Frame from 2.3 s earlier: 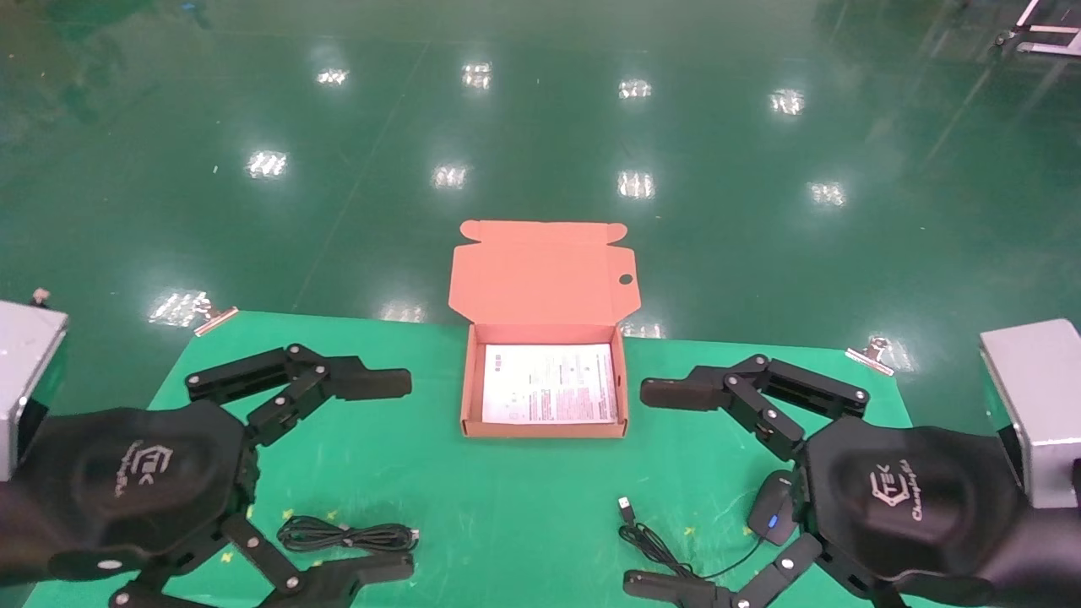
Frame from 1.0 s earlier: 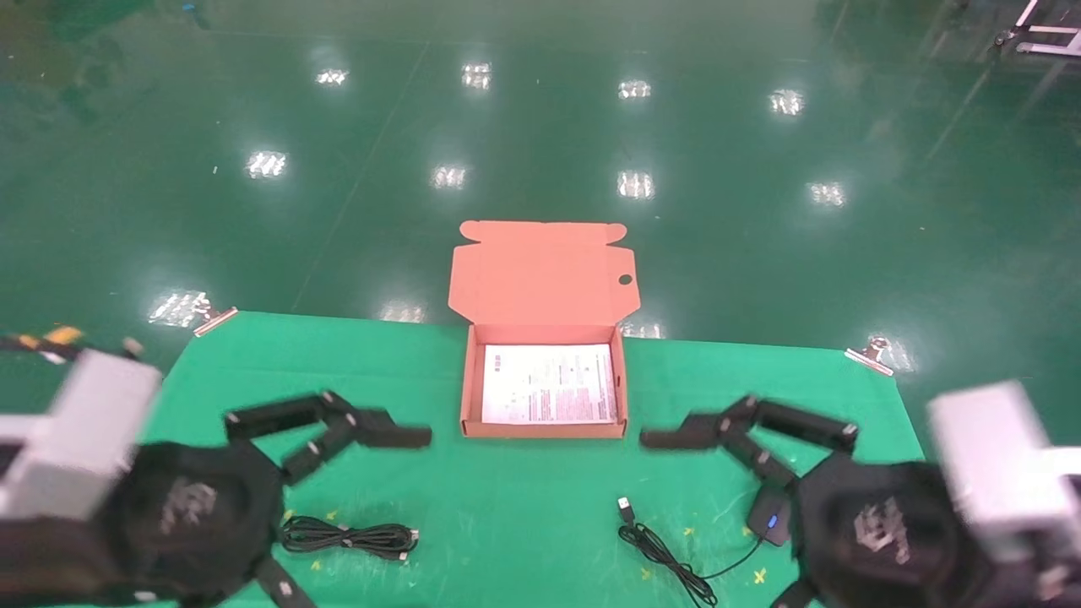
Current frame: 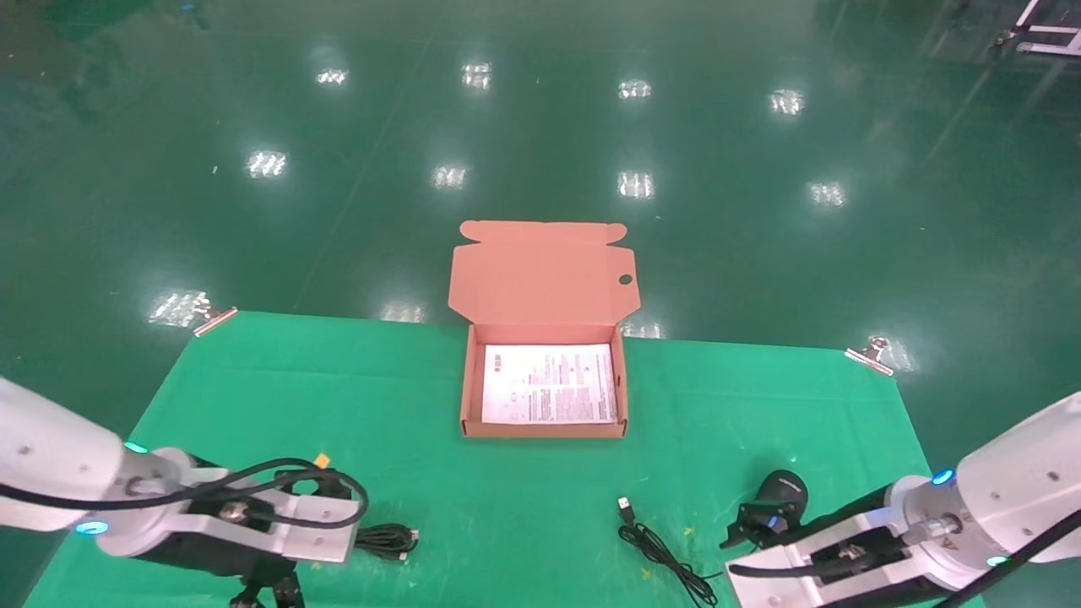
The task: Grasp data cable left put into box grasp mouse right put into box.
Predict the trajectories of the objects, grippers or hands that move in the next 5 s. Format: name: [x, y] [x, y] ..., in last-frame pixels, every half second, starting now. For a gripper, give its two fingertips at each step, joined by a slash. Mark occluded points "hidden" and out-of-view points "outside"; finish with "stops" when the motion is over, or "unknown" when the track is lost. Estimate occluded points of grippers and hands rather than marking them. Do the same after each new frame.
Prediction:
black coiled data cable: [348, 537] [348, 537] [348, 537] [348, 537] [348, 537] [349, 536] [350, 535] [351, 534] [354, 397] [399, 236] [380, 213]
black wired mouse: [777, 505] [777, 505] [777, 505] [777, 505] [777, 505] [777, 505] [777, 505] [777, 505] [761, 440] [611, 279] [561, 267]
robot's left gripper: outside/[354, 539] outside/[340, 537] [343, 606]/[345, 534] [344, 583]/[343, 517] [343, 576]/[342, 512] [345, 571]/[344, 517] [348, 559]/[347, 531] [348, 547]/[348, 537] [348, 438]/[348, 430] [388, 273]/[387, 264] [400, 189]/[398, 179]
robot's right gripper: outside/[732, 567] outside/[724, 558] outside/[711, 570] outside/[695, 563] outside/[693, 558] outside/[692, 566] [692, 606]/[690, 581] [691, 589]/[691, 581] [725, 429]/[725, 423] [658, 222]/[660, 216] [570, 138]/[571, 131]

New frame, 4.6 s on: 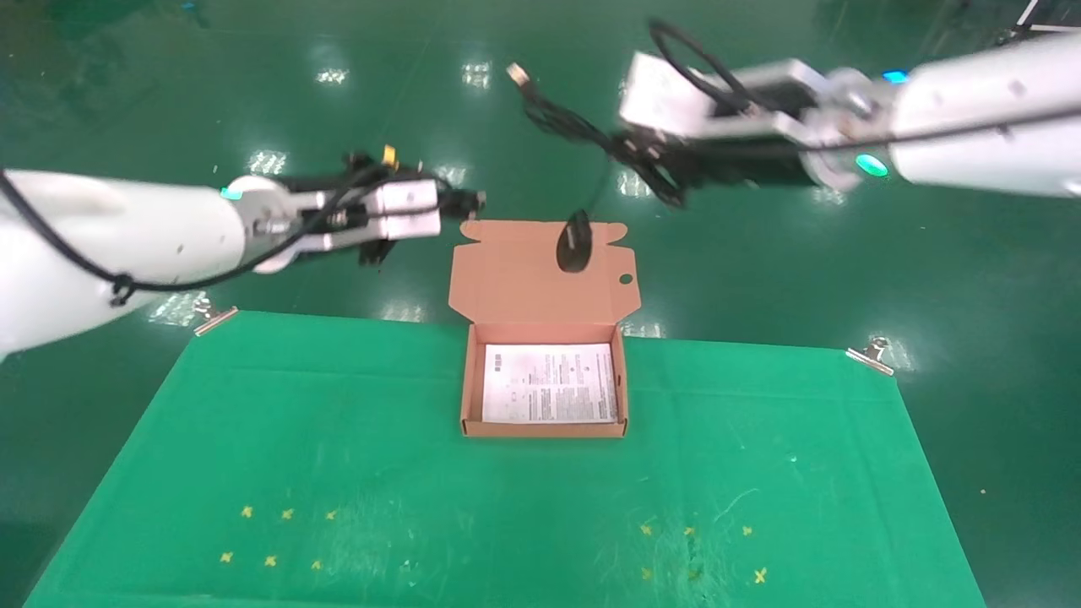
black coiled data cable: [410, 204] [372, 216] [333, 227] [318, 231] [318, 231] [318, 231] [318, 231] [318, 231] [398, 263] [479, 294] [543, 321]
black wired mouse: [574, 243] [558, 273] [542, 302] [527, 336] [513, 373] [535, 395] stops
robot's left gripper: [394, 246]/[394, 237] [394, 190]/[393, 180] [332, 233]/[330, 224] [307, 248]/[306, 239] [307, 248]/[306, 239] [307, 248]/[306, 239] [307, 248]/[305, 239] [316, 251]/[314, 242] [387, 273]/[386, 264] [481, 301]/[481, 293] [526, 322]/[526, 314]
robot's right gripper: [634, 192]/[635, 185] [560, 139]/[562, 132] [533, 191]/[534, 184] [519, 260]/[520, 254] [531, 310]/[532, 305] [557, 363]/[558, 358] [555, 378]/[556, 373] [557, 378]/[559, 371] [588, 354]/[596, 333] [659, 332]/[678, 290] [705, 326]/[734, 270]

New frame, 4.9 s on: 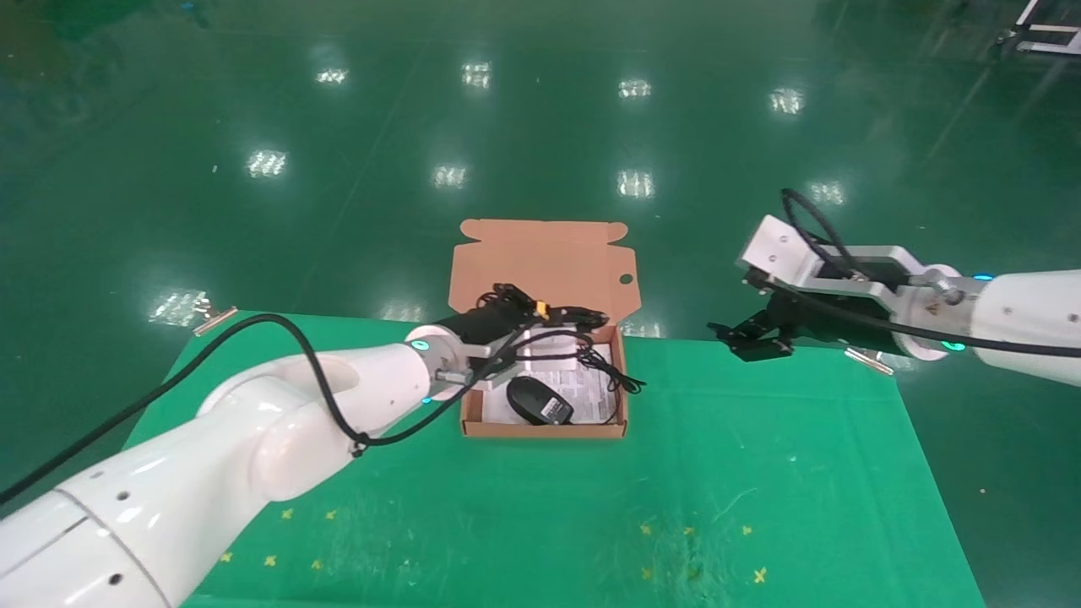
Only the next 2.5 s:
black coiled data cable: [544, 319] [539, 330] [533, 341] stops
robot's left gripper: [521, 318]/[521, 311] [532, 330]/[532, 322] [530, 335]/[531, 319] [503, 284]/[499, 242] [469, 289]/[450, 232] [472, 370]/[443, 314]
robot's right gripper: [699, 326]/[726, 271] [716, 328]/[749, 267] [716, 329]/[748, 268] [716, 302]/[750, 237] [699, 334]/[731, 269] [653, 409]/[682, 341]

